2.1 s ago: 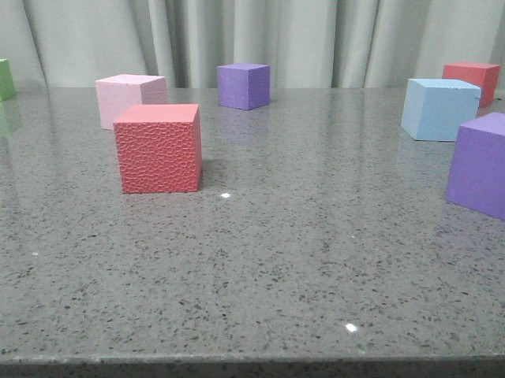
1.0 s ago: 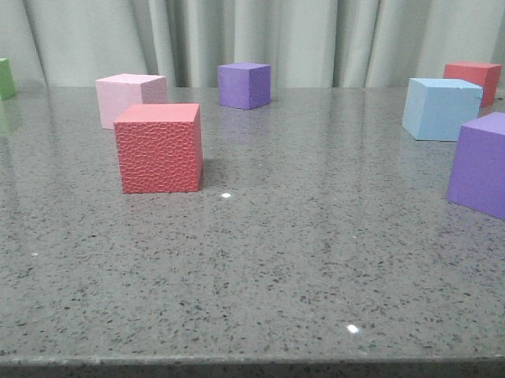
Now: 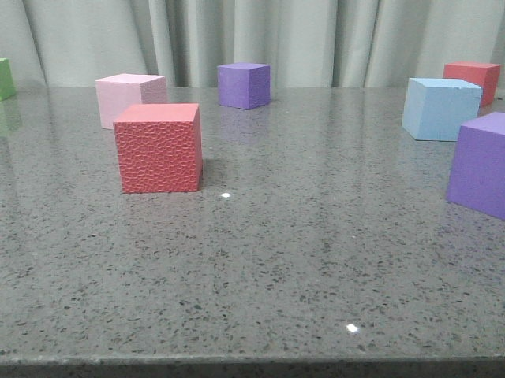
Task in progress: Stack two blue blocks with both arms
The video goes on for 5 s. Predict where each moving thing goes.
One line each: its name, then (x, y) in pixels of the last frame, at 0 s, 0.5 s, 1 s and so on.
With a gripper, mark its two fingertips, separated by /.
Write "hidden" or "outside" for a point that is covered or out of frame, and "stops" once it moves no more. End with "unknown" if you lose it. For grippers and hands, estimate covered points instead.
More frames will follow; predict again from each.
light blue block: (440, 109) (440, 109) (440, 109) (440, 109) (440, 109) (440, 109) (442, 109) (444, 109) (426, 78) (346, 52) (275, 81)
robot's right gripper: outside outside outside outside outside (422, 59)/(483, 67) (411, 83)/(469, 91) (418, 83)/(460, 89) (415, 72)/(456, 77) outside/(357, 6) (239, 63)/(279, 72)

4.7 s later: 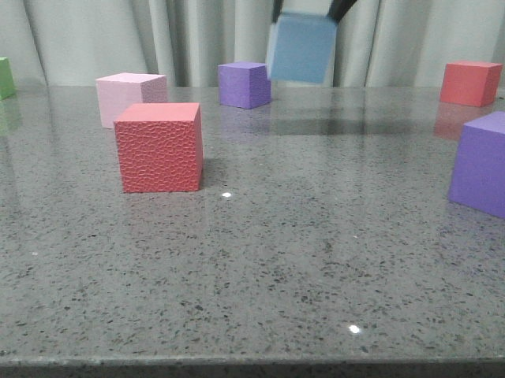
light blue block: (301, 48) (257, 103) (253, 107) (249, 110) stops
robot's right gripper: (278, 18)/(319, 28) (235, 75)/(274, 83) (234, 79)/(274, 87) (219, 74)/(272, 87) outside/(283, 14) outside outside stops

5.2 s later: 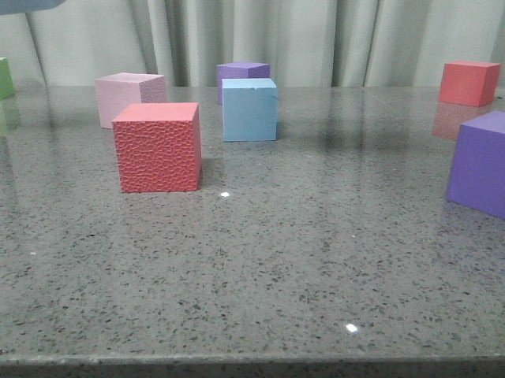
light blue block: (27, 0) (111, 11) (195, 22) (231, 33) (235, 44) (238, 55) stops
robot's left gripper: outside outside outside (218, 5)/outside (213, 13)/outside (208, 13)/outside outside outside outside outside outside

